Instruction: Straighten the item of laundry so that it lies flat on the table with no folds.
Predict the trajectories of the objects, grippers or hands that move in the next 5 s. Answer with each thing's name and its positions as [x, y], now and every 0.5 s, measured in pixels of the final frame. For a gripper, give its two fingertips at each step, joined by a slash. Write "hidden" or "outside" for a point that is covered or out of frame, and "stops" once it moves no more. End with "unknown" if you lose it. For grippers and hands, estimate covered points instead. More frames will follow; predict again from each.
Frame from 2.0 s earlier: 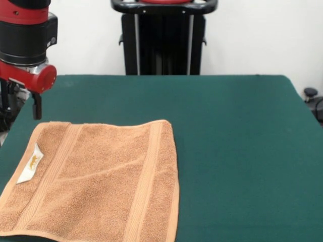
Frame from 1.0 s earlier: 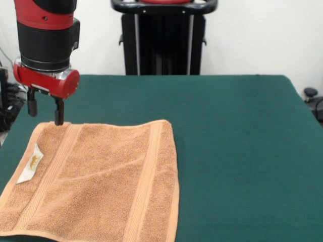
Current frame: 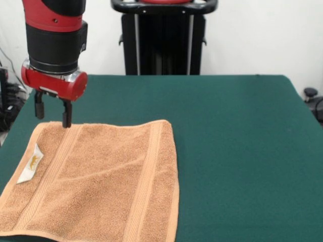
gripper: [65, 125]/[46, 119] [71, 127]/[52, 120] [94, 132]/[74, 126] [124, 137]/[103, 132] [127, 136]/[106, 130] [114, 129]/[95, 123] [109, 125]/[91, 119] [114, 125]/[97, 119] [126, 125]/[108, 118] [133, 125]/[116, 118] [133, 125]/[117, 117]

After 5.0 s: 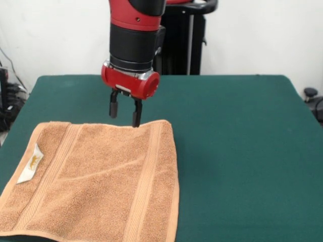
gripper: [133, 125]/[117, 117] [134, 123]/[118, 116] [141, 128]/[128, 119] [144, 131]/[134, 121] [145, 129]/[138, 118] [163, 127]/[156, 116] [160, 131]/[154, 120] [137, 130]/[134, 119] [129, 130]/[127, 119] [131, 130]/[129, 119] [132, 130]/[130, 119]

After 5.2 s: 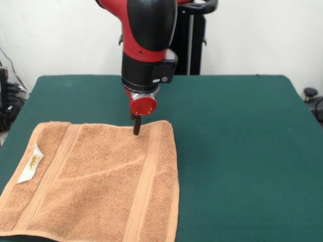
gripper: [134, 131]/[131, 119] [142, 131]/[139, 120] [150, 132]/[146, 121] [151, 133]/[146, 122] [148, 134]/[144, 122] [150, 134]/[146, 122] [153, 132]/[149, 120] [163, 132]/[157, 120] [160, 127]/[160, 127] [158, 127]/[158, 127] [152, 128]/[152, 128]

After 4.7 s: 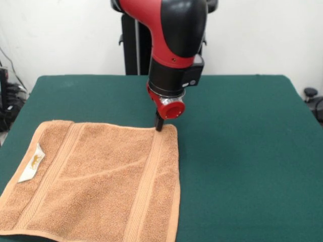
gripper: [153, 127]/[153, 127] [152, 128]/[152, 128] [152, 128]/[152, 128] [156, 135]/[151, 123] [154, 134]/[149, 122] [151, 134]/[146, 122] [153, 134]/[147, 122] [154, 134]/[149, 122] [156, 135]/[151, 124] [165, 136]/[159, 125] [173, 138]/[167, 127]

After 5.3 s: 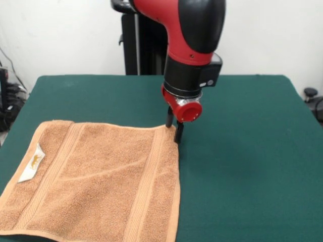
gripper: [173, 139]/[168, 127] [175, 140]/[169, 128] [174, 139]/[169, 128] [169, 139]/[165, 127] [168, 137]/[163, 126] [173, 136]/[168, 125] [170, 134]/[165, 122] [161, 128]/[158, 116] [161, 127]/[158, 116] [163, 128]/[159, 116] [167, 128]/[164, 117]

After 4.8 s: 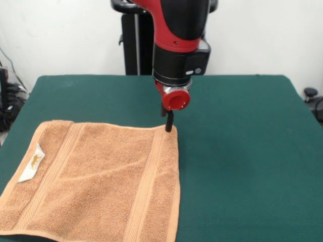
gripper: [165, 128]/[162, 116] [170, 129]/[166, 118] [172, 134]/[168, 122] [168, 140]/[164, 129] [168, 140]/[165, 129] [171, 139]/[168, 128] [172, 135]/[168, 124] [172, 134]/[169, 123] [169, 138]/[167, 127] [169, 139]/[167, 128] [168, 134]/[168, 134]

